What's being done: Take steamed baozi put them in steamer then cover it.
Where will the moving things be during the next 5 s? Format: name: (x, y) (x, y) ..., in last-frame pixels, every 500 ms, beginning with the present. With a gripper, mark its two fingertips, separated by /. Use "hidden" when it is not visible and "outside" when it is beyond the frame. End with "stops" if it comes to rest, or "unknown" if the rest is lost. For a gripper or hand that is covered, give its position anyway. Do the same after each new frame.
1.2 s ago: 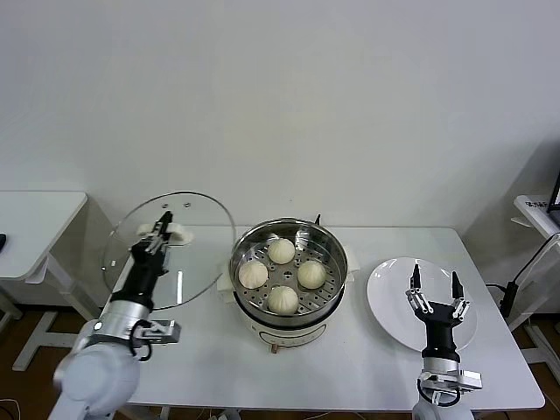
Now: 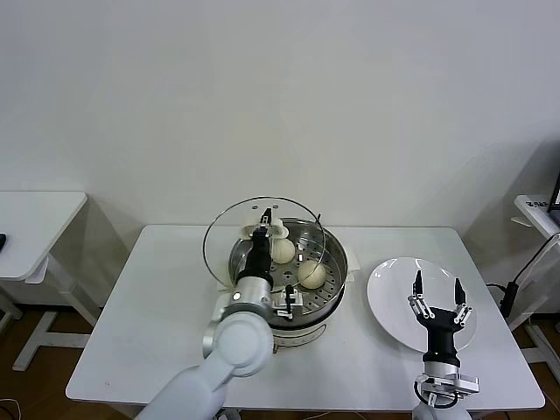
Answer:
glass lid with white handle: (264, 246) (276, 249) (284, 255) (289, 266) stops
robot's left gripper: (267, 209)/(267, 213) (279, 209)/(280, 213) (289, 219)/(289, 222) (295, 230)/(295, 234) (296, 230)/(296, 234) (295, 231)/(295, 235) (295, 233)/(294, 237) (290, 229)/(290, 247) (270, 234)/(274, 259) (228, 228)/(264, 250) (172, 247)/(217, 258)
robot's right gripper: (462, 282)/(423, 273) (458, 281)/(420, 273) (457, 281)/(419, 274) (456, 282)/(418, 275) (455, 283)/(417, 276) (455, 283)/(416, 276) (453, 283)/(415, 276) (453, 283)/(415, 277) (449, 283)/(411, 277) (452, 281)/(413, 276) (444, 276)/(406, 272)

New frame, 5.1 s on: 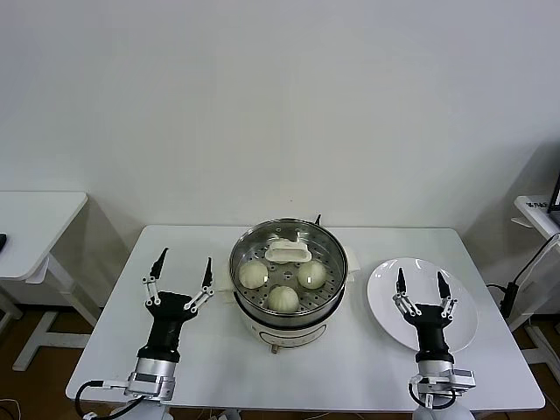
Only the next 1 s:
robot's left gripper: (167, 250)/(212, 260) (157, 260)/(201, 268) (159, 267)/(202, 274)

